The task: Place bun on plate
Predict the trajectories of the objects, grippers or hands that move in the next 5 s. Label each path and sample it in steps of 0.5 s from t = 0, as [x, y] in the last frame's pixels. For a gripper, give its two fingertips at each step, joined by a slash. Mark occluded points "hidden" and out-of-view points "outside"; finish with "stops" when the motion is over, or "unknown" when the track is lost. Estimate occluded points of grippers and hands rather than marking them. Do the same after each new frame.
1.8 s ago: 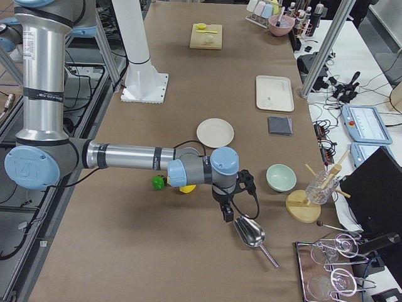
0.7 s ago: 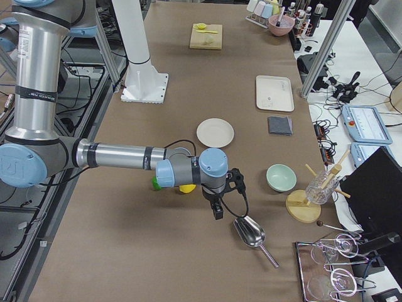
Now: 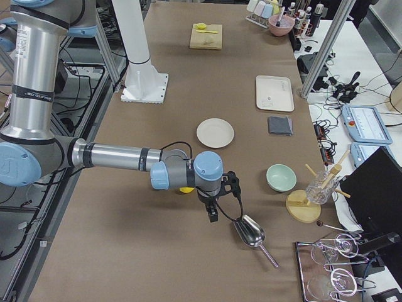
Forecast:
round cream plate: [215, 133] [215, 133] [215, 133] [215, 133] [215, 133] [215, 133] [215, 133] [214, 132] [215, 125] [216, 106] [210, 88]
right gripper: [214, 221]/[212, 216] [215, 220]/[213, 214] [214, 217]/[213, 211] [218, 205]/[216, 200] [224, 185]/[222, 180] [225, 172]/[223, 167] [221, 162]/[220, 157] [220, 154]/[219, 149] [222, 143]/[221, 139] [223, 123]/[223, 120] [217, 104]/[216, 100]

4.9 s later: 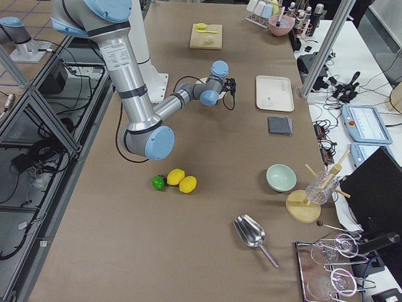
small pale bun: [209, 39] [209, 39] [209, 39] [209, 39] [209, 39] [209, 39] [209, 39] [209, 40] [212, 49] [214, 61] [207, 78]
left gripper: outside outside [216, 35]/[215, 31] [215, 36]/[214, 33] [213, 39]/[212, 36] [211, 42]/[210, 39] [209, 42]/[209, 39] [209, 42]/[209, 39] [212, 52]/[212, 48] [214, 64]/[213, 60] [207, 80]/[207, 76]
right gripper: [217, 104]/[217, 101] [215, 102]/[214, 99] [213, 100]/[212, 97] [212, 99]/[211, 96] [211, 100]/[211, 96] [211, 100]/[210, 96] [211, 100]/[211, 95] [213, 99]/[212, 95] [222, 106]/[221, 101] [230, 115]/[230, 111] [237, 130]/[235, 126]

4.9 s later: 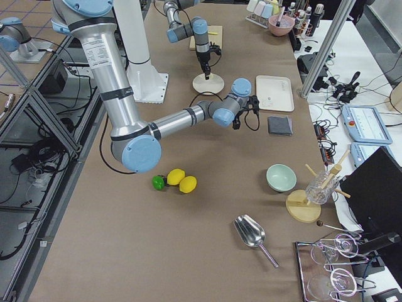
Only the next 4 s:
left gripper: [207, 79]/[207, 75] [206, 83]/[206, 79] [206, 85]/[206, 81] [215, 66]/[215, 62] [223, 51]/[222, 47] outside outside outside outside
right gripper: [237, 130]/[236, 125] [235, 133]/[234, 128] [234, 136]/[233, 132] [235, 144]/[234, 139] [237, 154]/[235, 149] [240, 174]/[238, 169] [242, 194]/[240, 188] [242, 207]/[240, 202] [239, 212]/[236, 207]

